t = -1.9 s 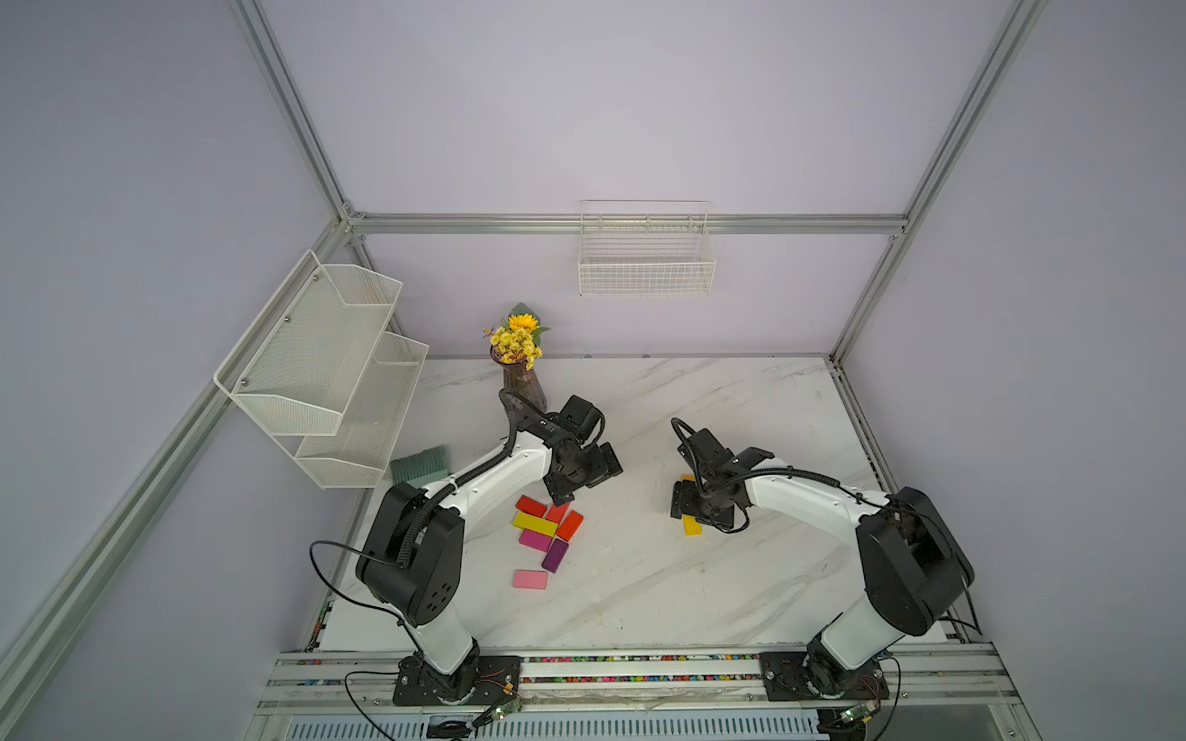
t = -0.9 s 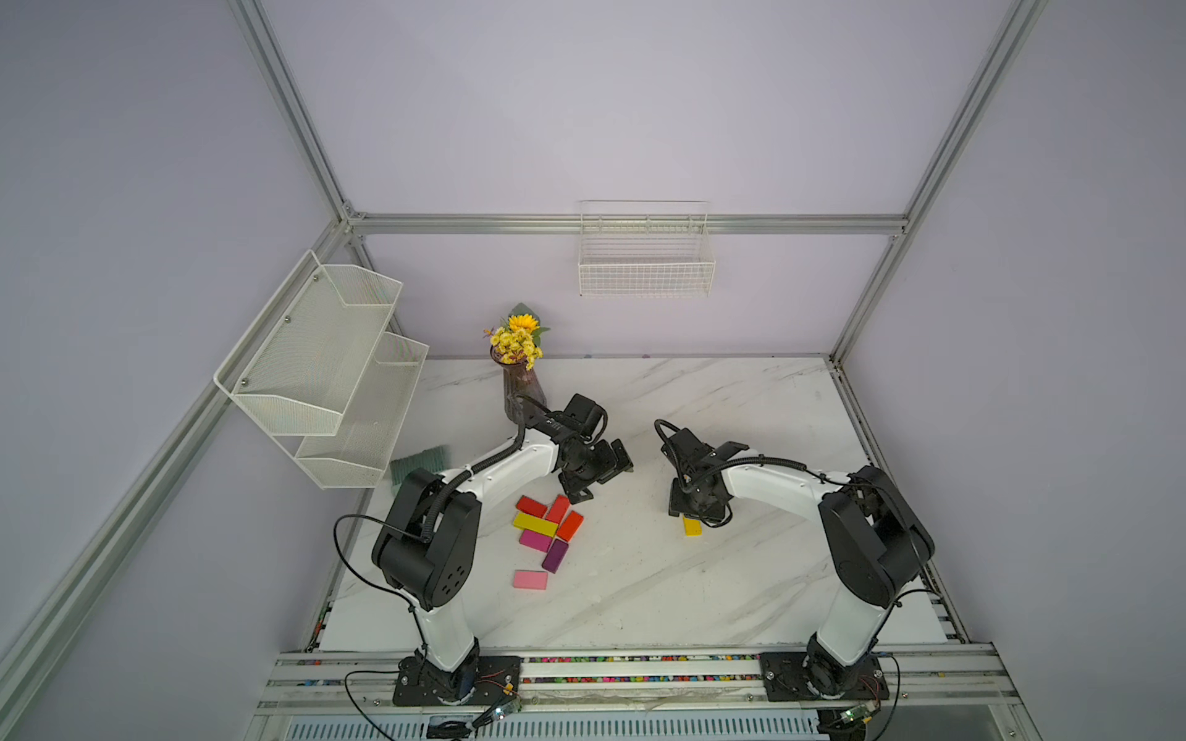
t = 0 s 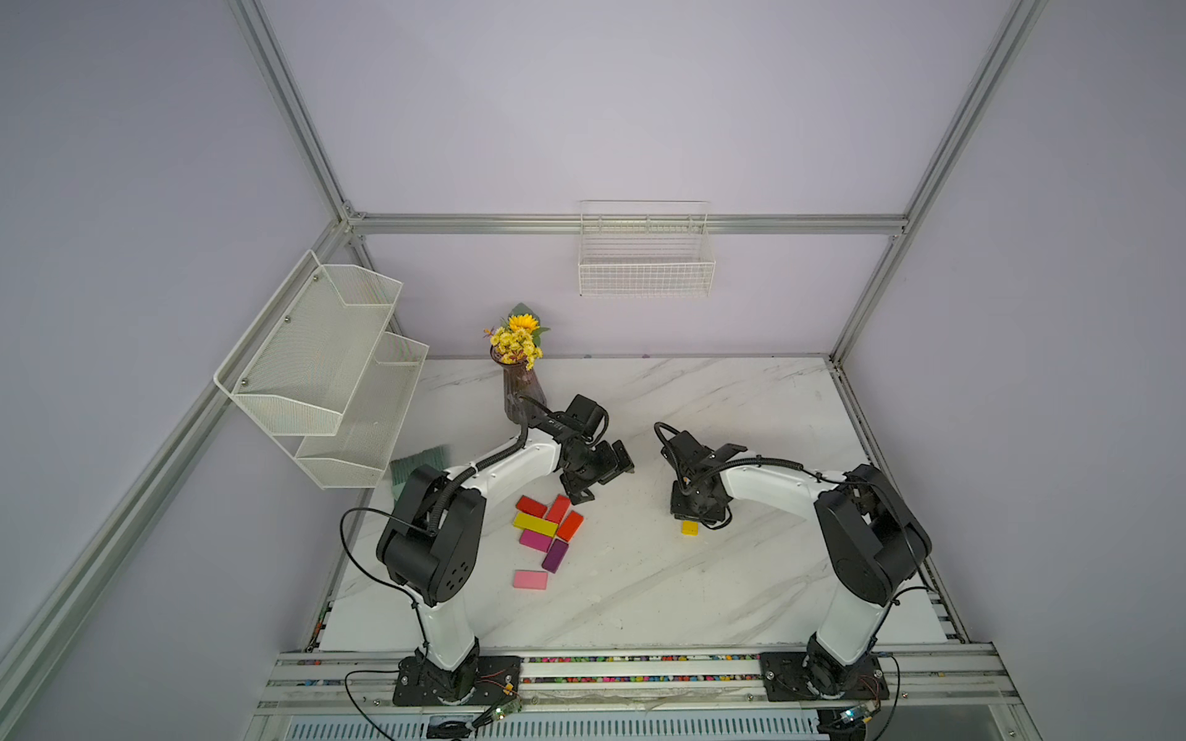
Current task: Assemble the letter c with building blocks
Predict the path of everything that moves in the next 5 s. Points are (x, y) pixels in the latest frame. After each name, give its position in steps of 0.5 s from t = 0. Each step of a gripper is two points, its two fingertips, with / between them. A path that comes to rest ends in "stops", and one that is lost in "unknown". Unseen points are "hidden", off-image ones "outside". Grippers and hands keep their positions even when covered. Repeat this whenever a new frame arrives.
robot's left gripper: (596, 496)/(633, 471) (601, 496)/(638, 472) (641, 508)/(678, 484) (672, 518)/(708, 494) (682, 518)/(717, 492) (687, 516)/(722, 490) (682, 513)/(717, 488) (645, 484)/(679, 459) (632, 479)/(665, 454) stops
robot's right gripper: (681, 514)/(697, 516) (675, 504)/(709, 512) (708, 486)/(742, 507) (729, 500)/(763, 524) (734, 506)/(767, 531) (734, 507)/(768, 533) (731, 514)/(762, 540) (695, 534)/(721, 563) (669, 524)/(690, 553) (675, 514)/(694, 546) (677, 512)/(695, 544)

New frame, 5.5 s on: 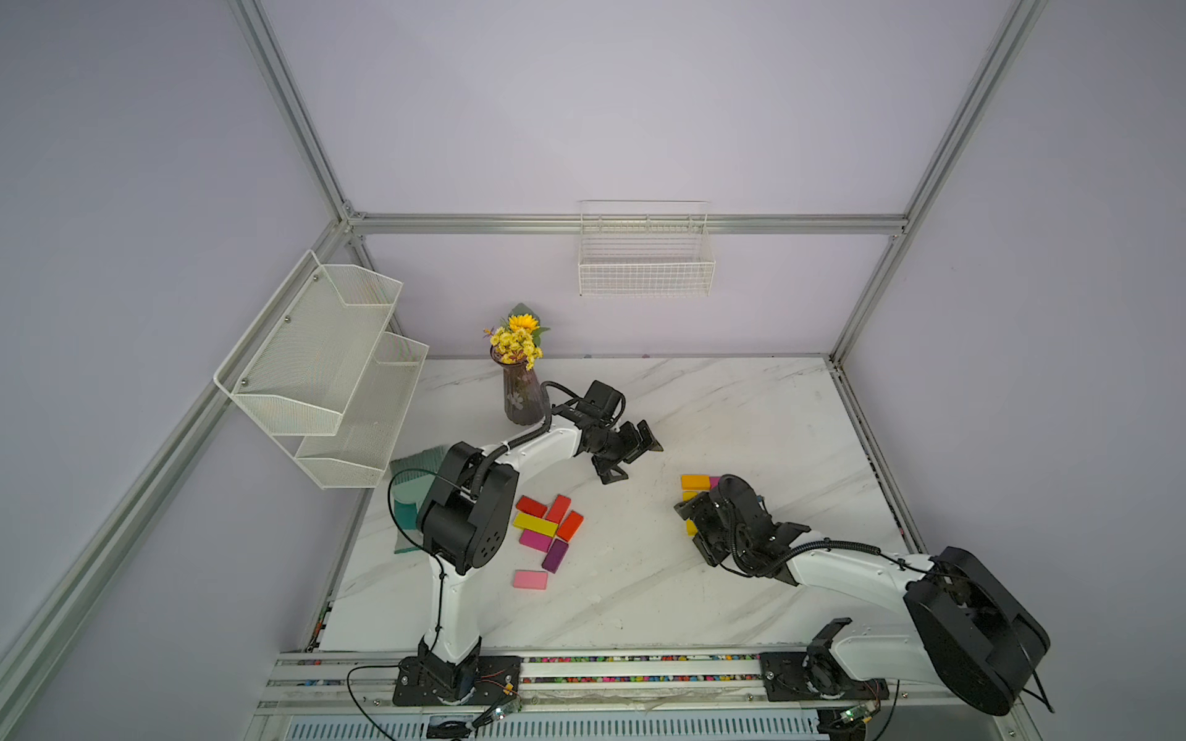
robot's left gripper: (629, 474)/(662, 448) (630, 474)/(662, 448) (631, 472)/(663, 446) (631, 471)/(664, 445) (607, 470)/(642, 445) (564, 498)/(601, 471) (545, 493)/(582, 463) (509, 538)/(547, 503) (512, 575)/(556, 546) (519, 574)/(570, 568) (510, 587)/(561, 583)
robot's right gripper: (678, 506)/(695, 539) (678, 503)/(694, 535) (677, 501)/(693, 532) (689, 487)/(702, 520) (698, 454)/(720, 482) (696, 473)/(723, 496) (663, 477)/(691, 496) (626, 485)/(658, 497) (628, 492)/(660, 504) (637, 497)/(669, 510) (650, 493)/(680, 508)

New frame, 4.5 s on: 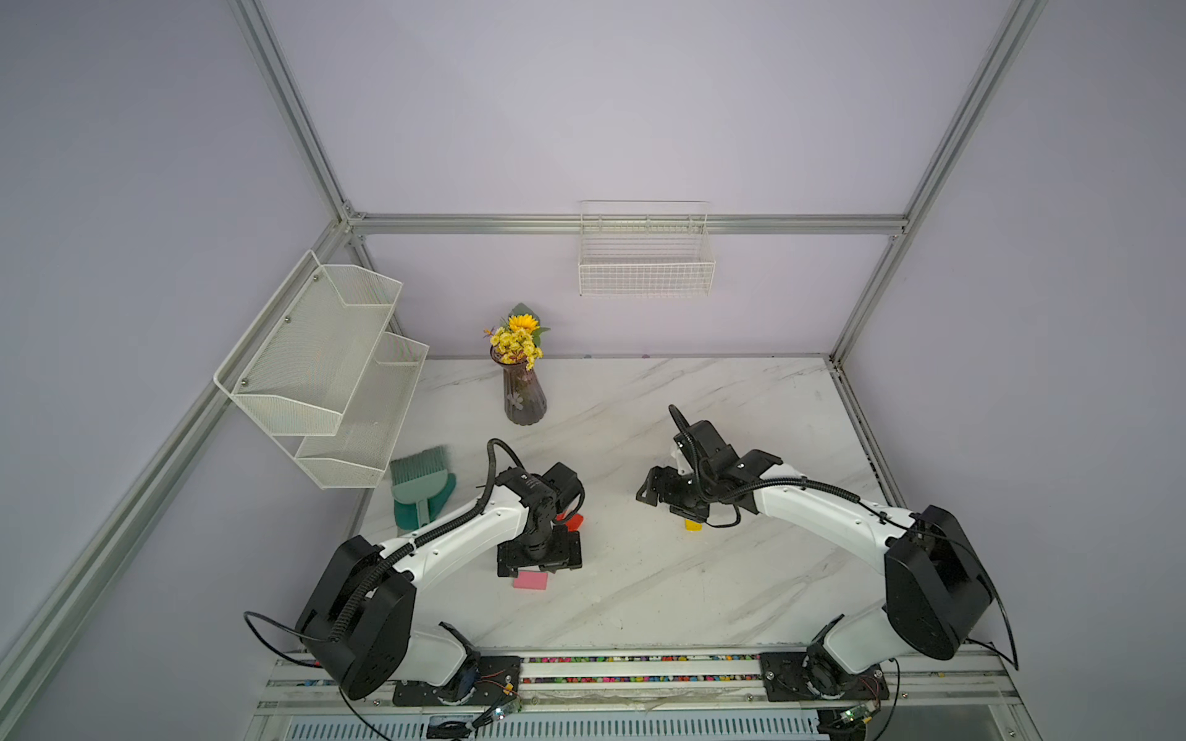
light pink block: (530, 580) (528, 582) (528, 582) (528, 582) (531, 582) (539, 583) (586, 571) (642, 556) (699, 541) stops
robot's left gripper: (519, 574)/(570, 568) (510, 587)/(561, 583) (514, 583)/(560, 582) (504, 587)/(550, 581) (512, 586)/(549, 581) (521, 587)/(552, 582) (580, 558)/(610, 556) (668, 544)/(697, 545) (687, 541)/(716, 542) (685, 545)/(728, 546) (649, 530)/(699, 524)
robot's right gripper: (637, 497)/(669, 510) (650, 493)/(680, 508) (653, 492)/(683, 508) (655, 489)/(686, 506) (656, 489)/(687, 506) (656, 490)/(687, 507) (683, 473)/(710, 495) (719, 469)/(743, 495) (722, 477)/(746, 504) (723, 478)/(747, 506) (706, 493)/(731, 518)

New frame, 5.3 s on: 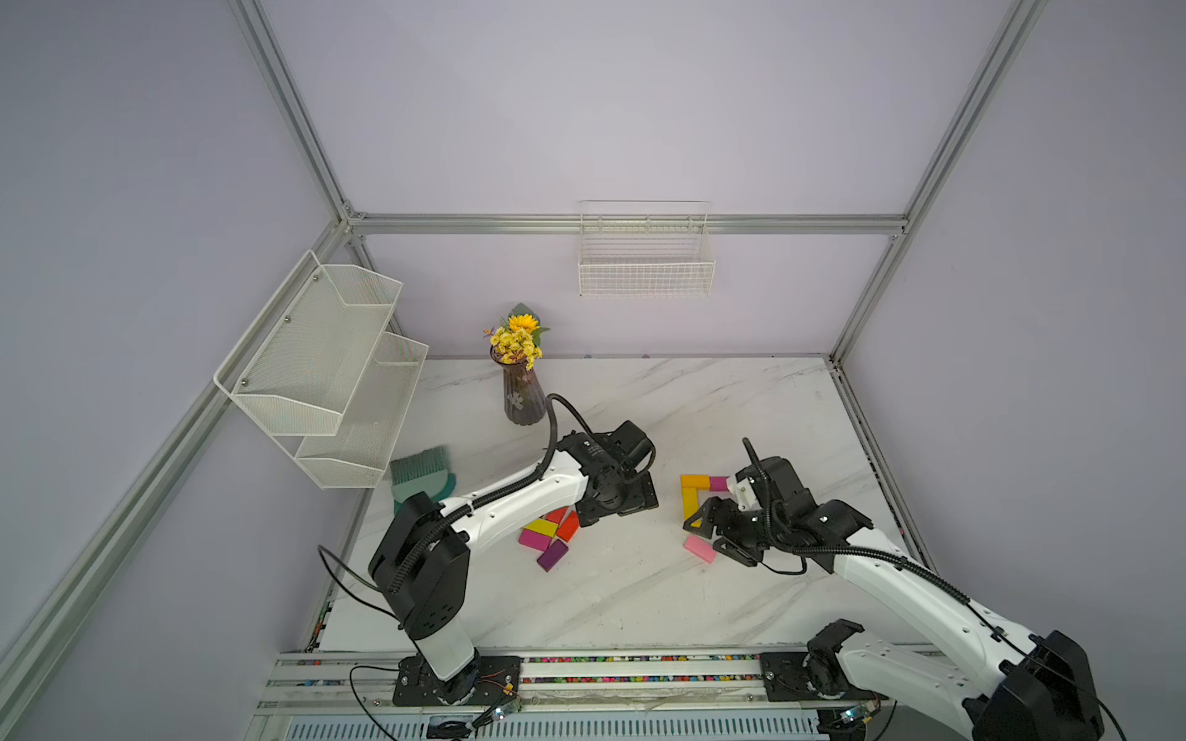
robot's left gripper: (601, 516)/(648, 503) (573, 511)/(617, 492) (583, 509)/(625, 490) (584, 509)/(626, 489) (586, 509)/(628, 489) stops
robot's right gripper: (685, 526)/(712, 546) (667, 552)/(697, 573) (671, 548)/(700, 571) (681, 538)/(709, 562) (683, 526)/(711, 549) (680, 519)/(718, 525) (682, 541)/(723, 541) stops

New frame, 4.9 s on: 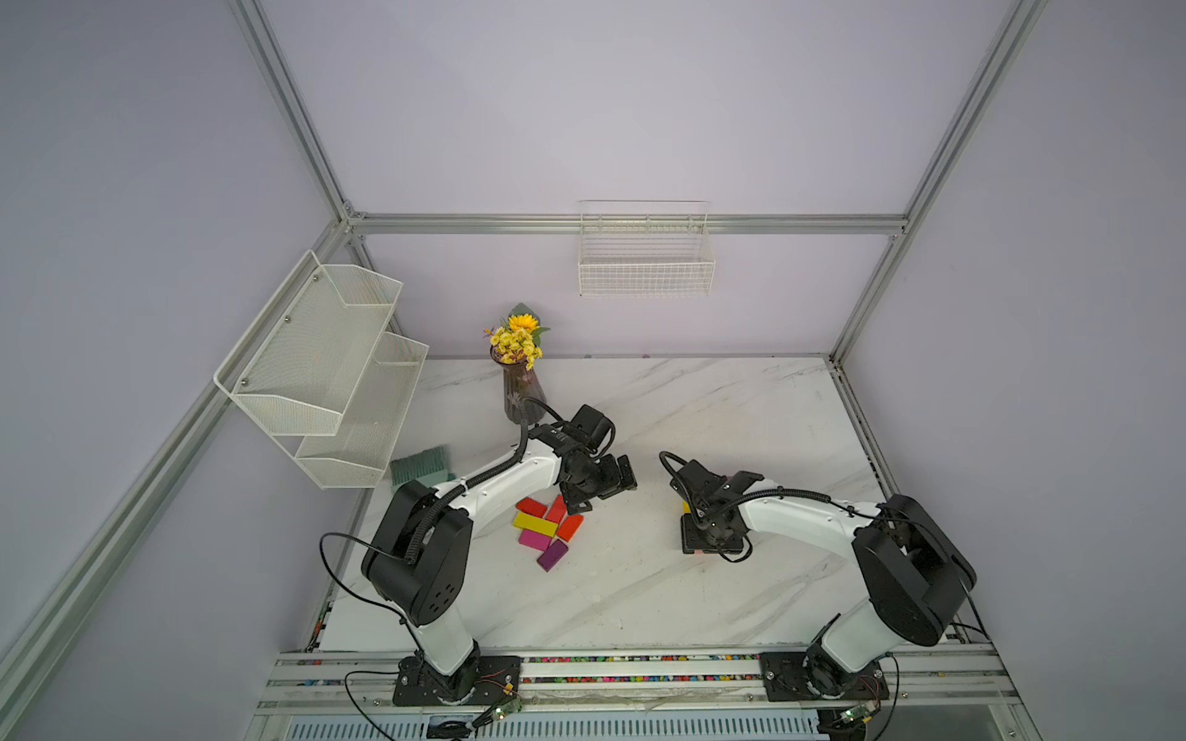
robot's right gripper: (688, 545)/(718, 546) (688, 542)/(717, 542) (688, 541)/(718, 541) (682, 535)/(724, 536) (683, 546)/(721, 563) (682, 548)/(711, 576) (680, 540)/(709, 568) (675, 534)/(704, 560) (672, 529)/(700, 555) stops

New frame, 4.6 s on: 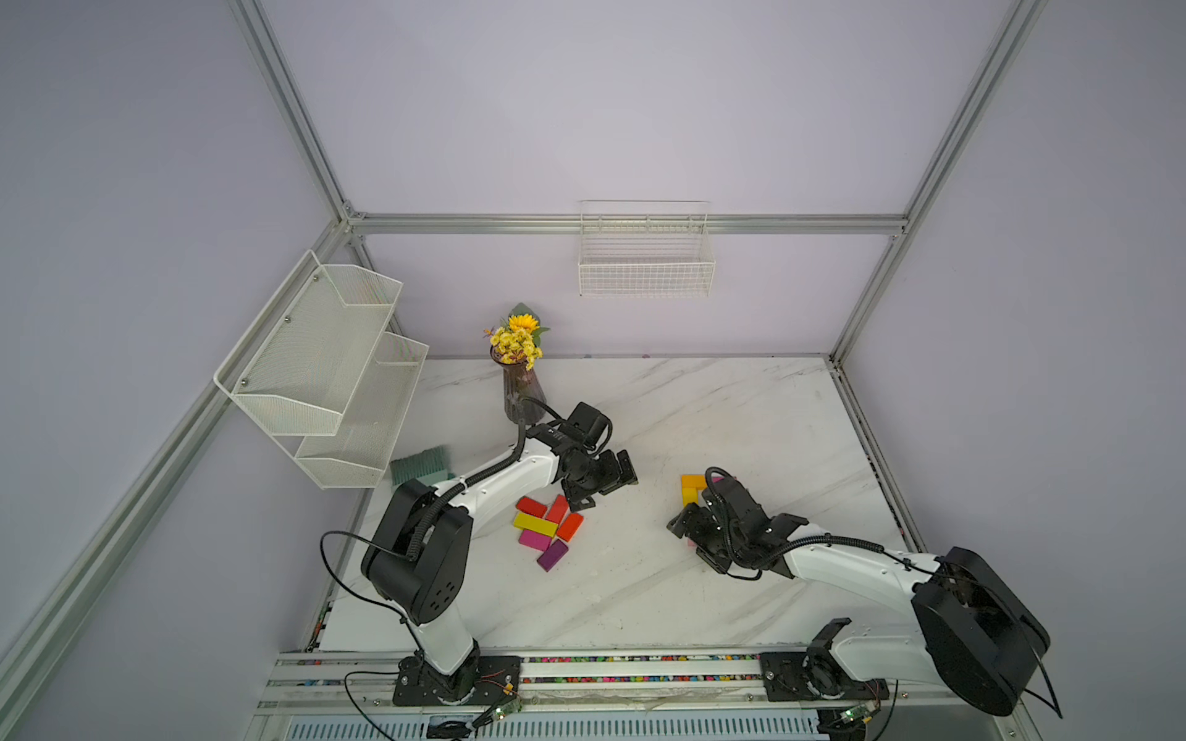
robot's left gripper: (597, 502)/(637, 481) (597, 503)/(637, 482) (598, 501)/(638, 480) (601, 498)/(640, 477) (602, 496)/(641, 474) (602, 493)/(641, 472) (600, 492)/(638, 471) (586, 500)/(624, 477) (556, 520)/(596, 495) (524, 568)/(564, 536) (523, 568)/(566, 543)
robot's right gripper: (670, 525)/(698, 551) (676, 529)/(703, 555) (688, 523)/(713, 551) (685, 522)/(710, 549) (681, 524)/(704, 551) (675, 520)/(697, 547) (678, 520)/(701, 548) (690, 478)/(713, 508) (678, 462)/(709, 495) stops

